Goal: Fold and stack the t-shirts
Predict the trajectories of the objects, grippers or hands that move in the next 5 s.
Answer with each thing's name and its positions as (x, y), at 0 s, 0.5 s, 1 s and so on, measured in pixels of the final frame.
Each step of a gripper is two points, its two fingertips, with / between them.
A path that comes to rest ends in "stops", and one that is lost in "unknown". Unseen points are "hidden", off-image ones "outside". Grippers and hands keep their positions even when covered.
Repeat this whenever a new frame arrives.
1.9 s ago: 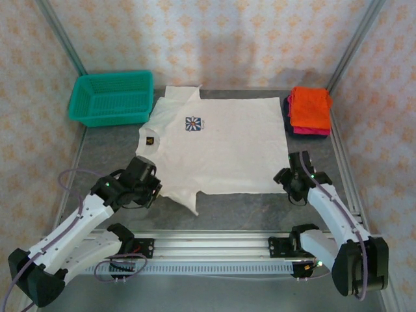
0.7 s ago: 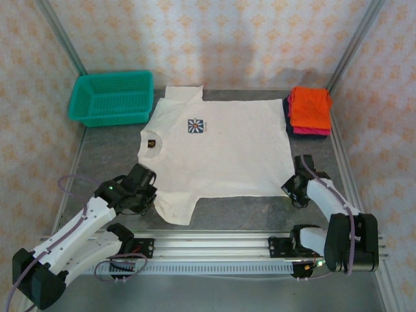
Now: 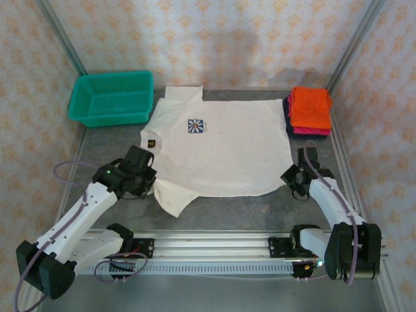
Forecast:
white t-shirt with daisy print: (213, 148) (213, 145) (213, 141) (213, 138) (213, 135) (213, 134) stops
robot's left gripper: (151, 181)/(151, 181) (149, 168)/(149, 167) (153, 156)/(153, 156) (153, 152)/(153, 152) (155, 142)/(155, 142) (152, 133)/(152, 132) (155, 125)/(155, 125) (157, 119)/(157, 119) (155, 119)/(155, 119) (157, 122)/(157, 122) (159, 123)/(160, 122)
robot's right gripper: (290, 181)/(290, 181) (290, 173)/(290, 173) (288, 161)/(288, 161) (286, 151)/(286, 151) (286, 150)/(286, 150) (288, 148)/(288, 148) (287, 145)/(287, 145) (287, 142)/(287, 142) (286, 138)/(286, 138) stops

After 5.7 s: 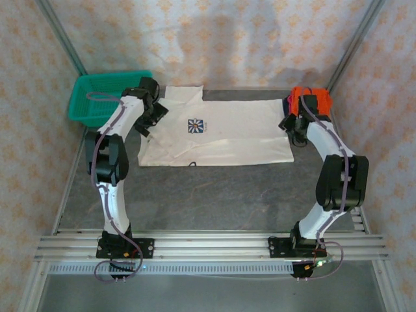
white t-shirt with daisy print: (213, 131) (213, 131) (213, 138) (213, 144) stops
robot's left gripper: (148, 132)/(161, 117) (165, 133)/(169, 128) (162, 151)/(165, 146) (148, 152)/(158, 142) (123, 174)/(136, 154) (122, 175)/(136, 155) (124, 182)/(137, 162) (125, 186)/(139, 166) (127, 185)/(141, 166) (146, 167)/(155, 156) (141, 176)/(150, 165)
robot's right gripper: (284, 127)/(293, 134) (267, 140)/(274, 145) (267, 150)/(275, 155) (265, 153)/(275, 158) (183, 159)/(195, 152) (172, 168)/(178, 162) (176, 164)/(176, 164) (185, 136)/(185, 136) (185, 125)/(199, 122) (204, 136)/(218, 134) (244, 143)/(257, 146)

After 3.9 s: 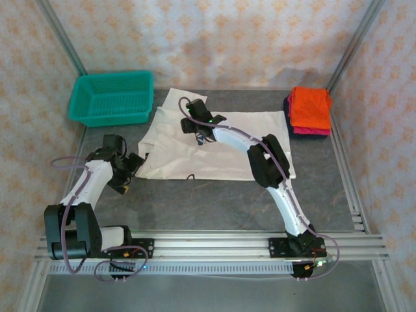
white t-shirt with daisy print: (213, 144) (213, 144) (213, 144) (207, 151) (203, 157) (203, 158) (204, 160) stops
robot's left gripper: (127, 186)/(140, 166) (145, 168)/(154, 157) (143, 172)/(152, 161) (133, 190)/(143, 177) (122, 197)/(133, 183) (139, 167)/(151, 156) (143, 174)/(155, 163) (144, 144)/(158, 134) (160, 112)/(174, 107) (160, 111)/(173, 108) (163, 116)/(169, 114)
robot's right gripper: (185, 124)/(198, 121) (201, 134)/(215, 132) (237, 139)/(251, 141) (255, 167)/(265, 169) (260, 177)/(270, 180) (249, 148)/(259, 151) (252, 159)/(263, 162) (254, 143)/(265, 147) (251, 133)/(263, 137) (253, 137)/(265, 141) (254, 140)/(266, 144)

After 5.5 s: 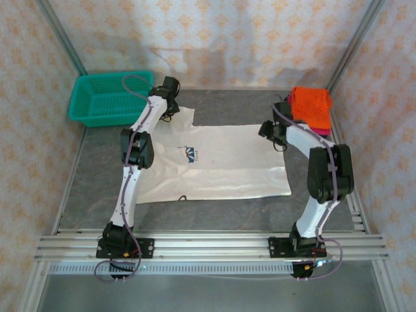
white t-shirt with daisy print: (205, 161) (205, 161) (205, 161) (205, 161) (206, 158) (208, 160) (208, 167) (207, 174) stops
robot's left gripper: (166, 115)/(166, 115) (166, 115)/(166, 115) (166, 115)/(166, 115) (166, 115)/(166, 115) (165, 105)/(165, 105) (155, 115)/(155, 115) (146, 135)/(146, 135) (138, 155)/(138, 155) (137, 172)/(137, 172) (138, 179)/(138, 178) (139, 185)/(139, 185)
robot's right gripper: (264, 132)/(274, 137) (271, 124)/(277, 127) (271, 122)/(277, 124) (274, 123)/(274, 123) (278, 115)/(278, 115) (283, 129)/(283, 129) (285, 142)/(285, 142) (285, 155)/(285, 155) (286, 159)/(286, 159) (288, 153)/(288, 153) (289, 175)/(289, 175)

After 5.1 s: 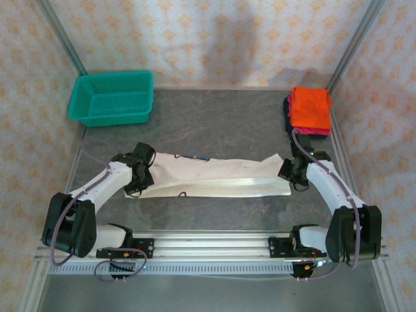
white t-shirt with daisy print: (207, 177) (210, 174) (213, 168) (209, 173) (207, 176) (206, 178) (204, 179) (204, 179) (204, 179) (204, 179) (202, 182)
robot's left gripper: (139, 187)/(140, 187) (141, 186)/(141, 186) (144, 165)/(144, 165) (142, 173)/(143, 173) (141, 182)/(142, 182) (140, 190)/(141, 190) (131, 194)/(144, 188) (135, 168)/(153, 159) (129, 160)/(136, 156) (135, 160)/(135, 160) (131, 181)/(131, 180)
robot's right gripper: (289, 177)/(289, 177) (285, 160)/(285, 160) (286, 117)/(286, 117) (286, 147)/(286, 147) (288, 166)/(288, 166) (287, 178)/(287, 178) (281, 171)/(293, 177) (272, 154)/(281, 159) stops

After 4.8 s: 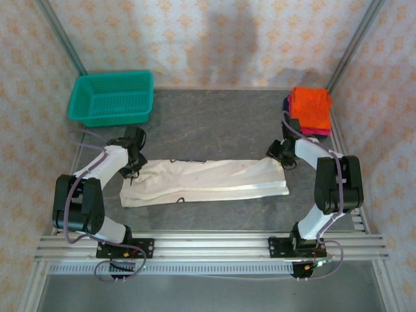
white t-shirt with daisy print: (203, 181) (201, 185) (200, 180) (200, 177) (200, 177) (205, 174) (225, 161) (235, 155) (234, 156) (233, 157) (241, 153)
robot's left gripper: (132, 169)/(132, 169) (131, 181)/(132, 181) (131, 175)/(131, 175) (120, 170)/(137, 160) (130, 181)/(141, 171) (140, 183)/(144, 179) (174, 138)/(177, 135) (194, 115)/(204, 107) (179, 124)/(197, 114) (153, 163)/(175, 154) (152, 174)/(175, 165)
robot's right gripper: (271, 155)/(279, 160) (272, 155)/(272, 155) (273, 148)/(276, 150) (244, 143)/(258, 144) (226, 155)/(236, 155) (233, 160)/(240, 160) (251, 161)/(257, 163) (250, 164)/(258, 166) (242, 143)/(255, 145) (207, 127)/(215, 128) (216, 120)/(221, 121)

